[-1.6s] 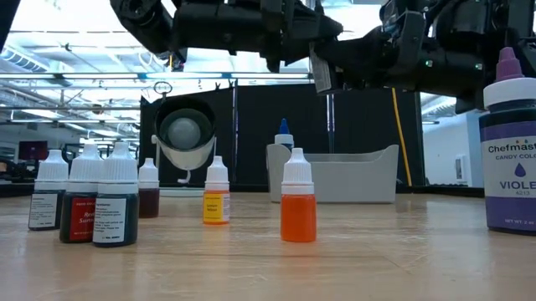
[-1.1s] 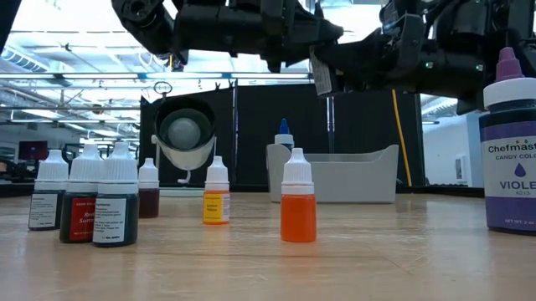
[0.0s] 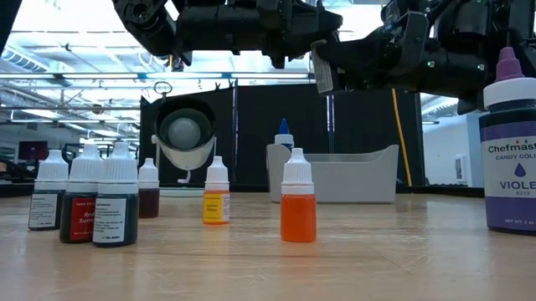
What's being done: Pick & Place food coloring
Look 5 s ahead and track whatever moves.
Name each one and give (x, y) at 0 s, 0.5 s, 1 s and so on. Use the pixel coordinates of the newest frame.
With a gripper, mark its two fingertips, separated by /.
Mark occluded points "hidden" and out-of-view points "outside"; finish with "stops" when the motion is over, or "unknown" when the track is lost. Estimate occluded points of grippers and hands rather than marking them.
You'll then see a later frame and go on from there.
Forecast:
black-capped food coloring bottle: (325, 52) (323, 63) (321, 73) (322, 92) (325, 129) (326, 139) (323, 140) (324, 136) (327, 127) (317, 120) (306, 113)
robot's left gripper: (342, 28)/(346, 17) (341, 37)/(344, 28) (335, 53)/(339, 46) (337, 72)/(341, 66) (339, 113)/(346, 110) (341, 125)/(347, 123) (336, 131)/(344, 130) (334, 123)/(343, 122) (345, 106)/(356, 104) (312, 73)/(329, 72) (304, 100)/(320, 97)
robot's right gripper: (313, 62)/(312, 67) (313, 64)/(311, 69) (312, 75)/(312, 82) (341, 83)/(340, 92) (363, 73)/(360, 83) (364, 72)/(360, 83) (364, 72)/(360, 83) (364, 72)/(360, 82) stops

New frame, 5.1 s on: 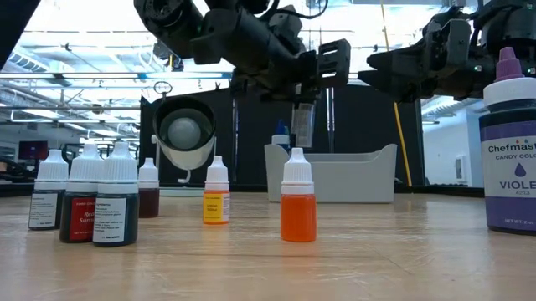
black-capped food coloring bottle: (304, 111) (308, 126) (312, 140) (313, 150) (313, 133) (327, 139) (321, 140) (318, 146) (314, 153) (311, 160) (310, 161)
robot's left gripper: (305, 98)/(321, 96) (317, 107)/(333, 104) (314, 126)/(330, 125) (315, 140)/(330, 139) (307, 125)/(323, 123) (324, 124)/(342, 124) (317, 122)/(335, 123) (309, 127)/(327, 127) (311, 143)/(329, 142) (297, 136)/(334, 137) (304, 107)/(337, 108)
robot's right gripper: (365, 68)/(360, 82) (365, 69)/(359, 83) (365, 70)/(359, 84) (365, 69)/(359, 83) (365, 68)/(359, 82) (365, 64)/(360, 79) (367, 56)/(361, 72) stops

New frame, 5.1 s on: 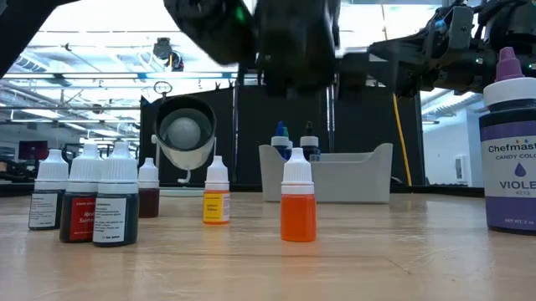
robot's left gripper: (305, 91)/(338, 92) outside outside (173, 21)/(173, 21) (158, 49)/(154, 48) (170, 58)/(170, 58) (171, 48)/(170, 48) stops
robot's right gripper: (367, 56)/(361, 72) (370, 57)/(361, 75) (374, 61)/(364, 77) (376, 79)/(364, 92) (305, 85)/(306, 92) (333, 88)/(334, 97) (332, 102)/(332, 111) (330, 107)/(331, 116) (311, 123)/(313, 128) (313, 133)/(315, 138) (312, 134)/(317, 139)

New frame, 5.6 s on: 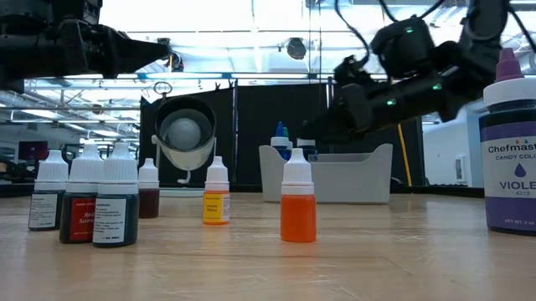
robot's left gripper: (171, 49)/(170, 48) (172, 51)/(171, 50) (172, 51)/(171, 50) (172, 50)/(171, 49) (172, 49)/(171, 49) (172, 50)/(171, 49) (172, 50)/(171, 49) (172, 49)/(170, 48) (170, 36)/(169, 35) stops
robot's right gripper: (295, 143)/(301, 146) (293, 150)/(299, 153) (294, 150)/(297, 152) (293, 144)/(296, 147) (294, 151)/(297, 153) (292, 146)/(297, 150) (293, 113)/(298, 119) (370, 23)/(351, 41) outside outside/(509, 35) outside/(490, 92)

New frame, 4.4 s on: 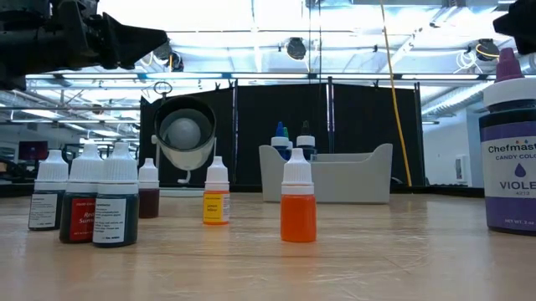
violet food coloring bottle: (515, 150) (513, 151) (512, 151) (509, 152) (505, 152) (498, 149) (456, 99) (369, 22) (317, 39) (317, 89) (314, 124)
robot's right gripper: outside/(507, 28) outside/(492, 90) outside/(471, 124) (532, 105)/(464, 124) (519, 109)/(471, 123) (506, 107)/(477, 117) (477, 68)/(451, 82) outside (314, 10)/(313, 16) (317, 80)/(319, 83) (314, 114)/(317, 117)

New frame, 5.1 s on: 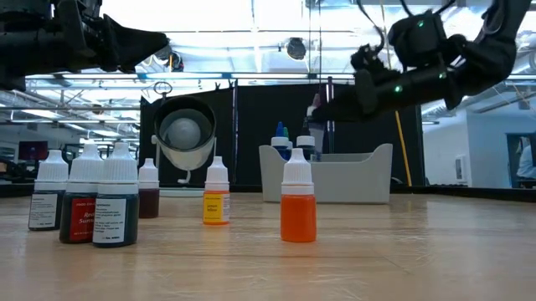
violet food coloring bottle: (313, 130) (308, 141) (303, 152) (297, 163) stops
robot's right gripper: (312, 119)/(315, 121) (308, 138)/(311, 140) (298, 160)/(301, 161) (297, 161)/(301, 162) (297, 154)/(302, 156) (310, 86)/(312, 92) (368, 83)/(367, 84) (381, 78)/(381, 78) (387, 69)/(386, 69) (386, 65)/(386, 66) (388, 15)/(387, 15)

